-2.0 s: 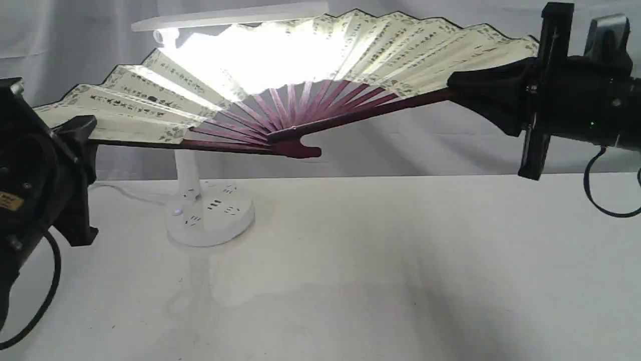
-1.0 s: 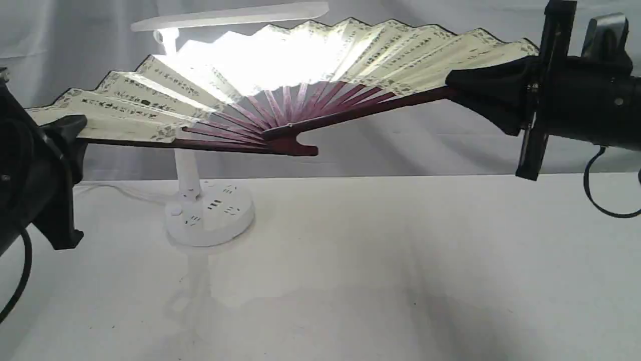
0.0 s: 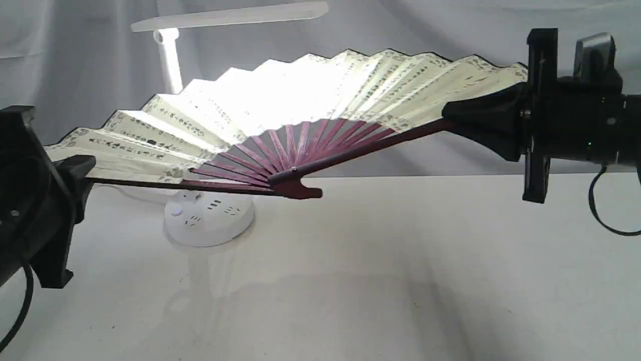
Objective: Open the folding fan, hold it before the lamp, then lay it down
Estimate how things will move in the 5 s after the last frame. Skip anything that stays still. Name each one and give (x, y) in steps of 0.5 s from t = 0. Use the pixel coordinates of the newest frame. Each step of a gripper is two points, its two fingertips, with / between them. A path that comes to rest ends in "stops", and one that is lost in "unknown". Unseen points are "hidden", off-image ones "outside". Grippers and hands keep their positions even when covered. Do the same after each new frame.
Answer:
paper folding fan: (288, 123) (317, 170) (365, 190) (401, 202) (418, 228) (447, 231) (462, 239) (471, 260) stops
robot's left gripper: (84, 164)/(83, 162) (115, 211)/(115, 209) (191, 221)/(191, 220) (233, 221)/(233, 220) (256, 236)/(257, 235) (288, 236)/(288, 235) (293, 236)/(293, 224) (300, 237)/(301, 207) (295, 228)/(301, 200) (233, 242)/(255, 218) (148, 259)/(177, 245)
robot's right gripper: (450, 113)/(450, 119) (462, 166)/(463, 172) (533, 198)/(534, 204) (550, 207)/(552, 214) (549, 250)/(550, 257) (594, 258)/(595, 266) (615, 267)/(618, 276) (614, 275)/(635, 311) (629, 273)/outside outside (582, 294)/(617, 315)

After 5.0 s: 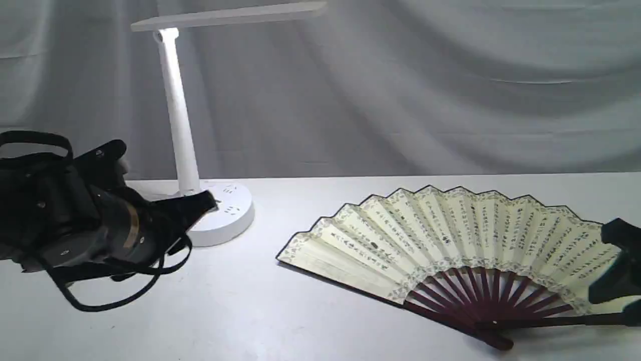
robot's left gripper: (148, 259)/(177, 245) (122, 278)/(122, 278) (32, 324)/(32, 324) (31, 314)/(31, 314) (26, 304)/(26, 304) outside outside outside outside outside outside
robot's right gripper: (582, 294)/(617, 315) (559, 310)/(592, 317) (598, 339)/(633, 343) (604, 336)/(634, 338) (632, 339)/(632, 339) (633, 249)/(633, 249) outside outside outside outside outside

